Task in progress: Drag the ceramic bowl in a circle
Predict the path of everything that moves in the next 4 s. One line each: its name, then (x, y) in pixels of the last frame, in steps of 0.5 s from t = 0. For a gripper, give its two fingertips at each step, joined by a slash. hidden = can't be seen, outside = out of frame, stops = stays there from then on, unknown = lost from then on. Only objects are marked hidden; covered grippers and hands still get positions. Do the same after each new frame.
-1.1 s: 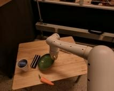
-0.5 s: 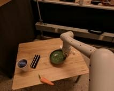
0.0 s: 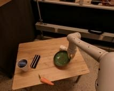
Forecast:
green ceramic bowl: (62, 59) (61, 64) (56, 72) (50, 74) (45, 70) (47, 64) (51, 59) (57, 59) (60, 62)
orange toy carrot: (46, 81) (46, 81) (45, 82) (45, 84) (45, 87) (51, 88) (56, 88) stops
robot's right gripper: (70, 59)/(69, 59) (71, 63)/(70, 63) (66, 69)/(64, 70) (55, 73)/(54, 74) (52, 67)/(51, 68) (55, 61)/(54, 61) (60, 59)/(59, 59) (65, 60)/(64, 60) (69, 63)/(68, 63)

